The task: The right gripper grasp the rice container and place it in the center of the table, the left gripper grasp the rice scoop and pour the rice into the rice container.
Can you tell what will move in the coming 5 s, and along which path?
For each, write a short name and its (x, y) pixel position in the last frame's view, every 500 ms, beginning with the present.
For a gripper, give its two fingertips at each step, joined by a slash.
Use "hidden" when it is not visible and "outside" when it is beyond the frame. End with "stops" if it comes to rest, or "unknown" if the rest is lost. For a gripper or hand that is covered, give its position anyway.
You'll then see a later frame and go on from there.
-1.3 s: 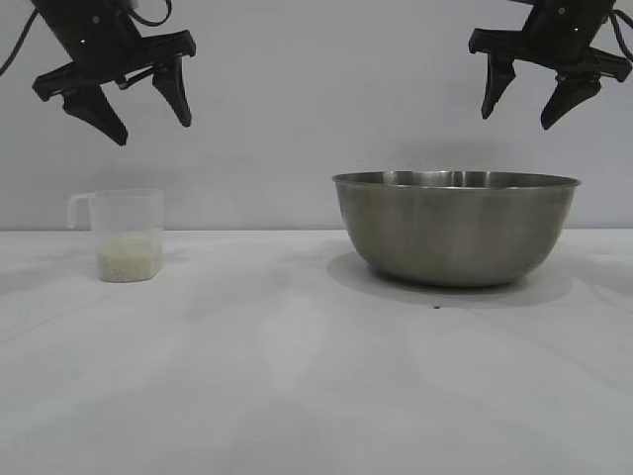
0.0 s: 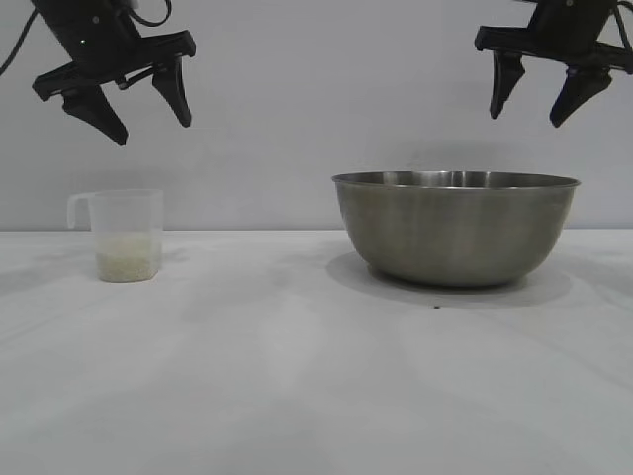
stainless steel bowl: (456, 227) (456, 227) (456, 227) (456, 227) (408, 230) (359, 233) (336, 236) stops
right gripper: (494, 118)/(555, 126) (508, 148)/(558, 156) (522, 178)/(561, 186) (536, 209)/(565, 216) (497, 209)/(518, 215) (456, 209)/(469, 212) (427, 207)/(452, 213) (412, 192)/(465, 203) (436, 145)/(506, 157) (488, 102)/(559, 110) outside

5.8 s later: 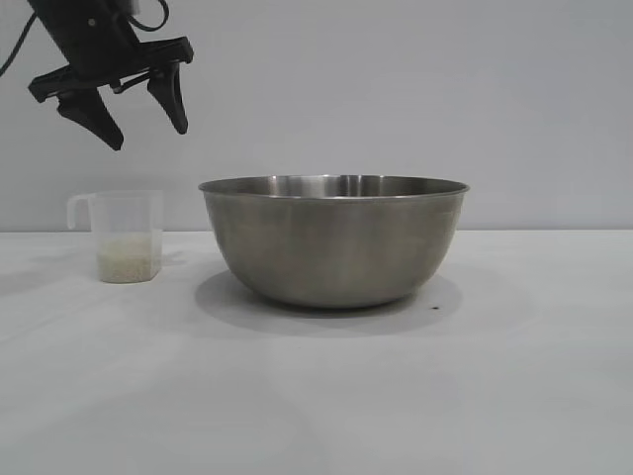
left gripper: (119, 149)/(184, 133) (115, 149)/(181, 135) (100, 131)/(166, 121) (77, 98)/(143, 94) (27, 59)/(98, 58) (0, 19)/(32, 14) outside outside outside outside outside

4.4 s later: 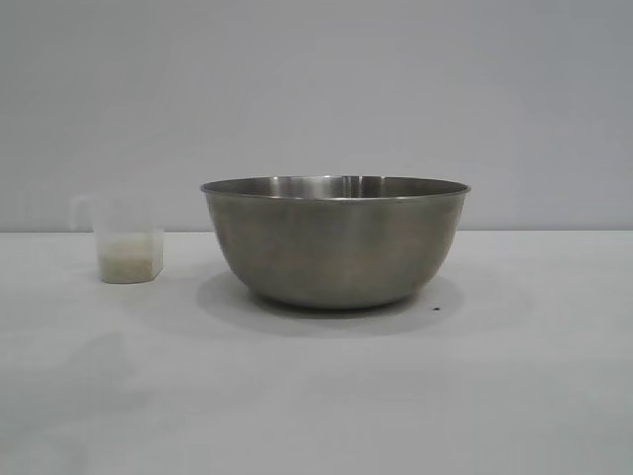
clear plastic measuring cup: (126, 236) (126, 236) (126, 236) (126, 236) (126, 236) (126, 236) (129, 237) (131, 237) (136, 237) (144, 237) (146, 237)
left gripper: outside outside outside (55, 206)/(40, 187) (77, 203)/(70, 226) (92, 205)/(83, 226) (101, 208)/(90, 226) (105, 207)/(92, 224) (116, 209)/(98, 222) (130, 213)/(108, 220) (139, 215)/(127, 216)

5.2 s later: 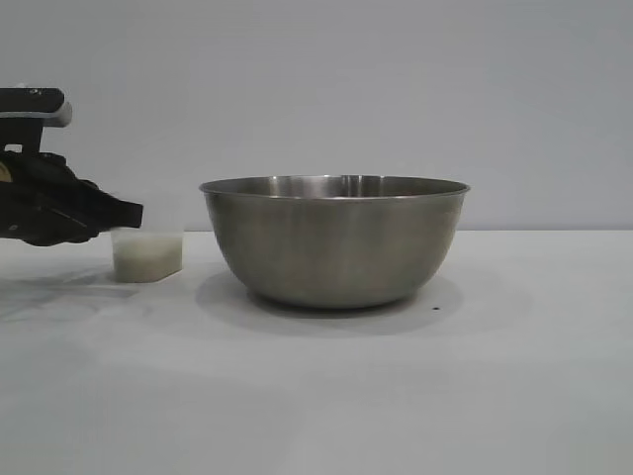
clear plastic measuring cup: (146, 237) (167, 178) (188, 119) (214, 91) (244, 85) (275, 79) (290, 85) (291, 100) (289, 114) (270, 112) (222, 83)
left gripper: (141, 216)/(133, 215) (155, 160)/(157, 146) (169, 105)/(181, 77) (205, 71)/(218, 41) (256, 51)/(264, 28) (307, 31)/(310, 14) (332, 31)/(334, 17) (334, 54)/(339, 39) (335, 81)/(342, 67) (317, 92)/(323, 79) (264, 75)/(265, 65)

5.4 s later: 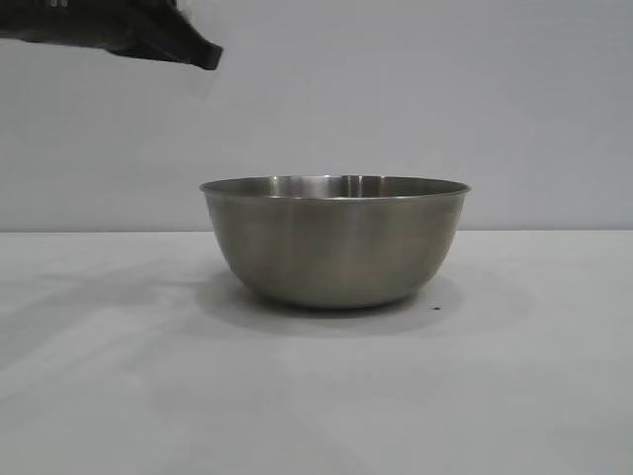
clear plastic measuring cup: (179, 57) (145, 131) (136, 216) (140, 241) stops
left gripper: (218, 59)/(214, 53) (182, 115)/(178, 111) (160, 192)/(155, 189) (153, 219)/(146, 217) (118, 204)/(111, 189) (82, 189)/(77, 161) (53, 178)/(44, 129) (27, 139)/(12, 90) outside outside outside

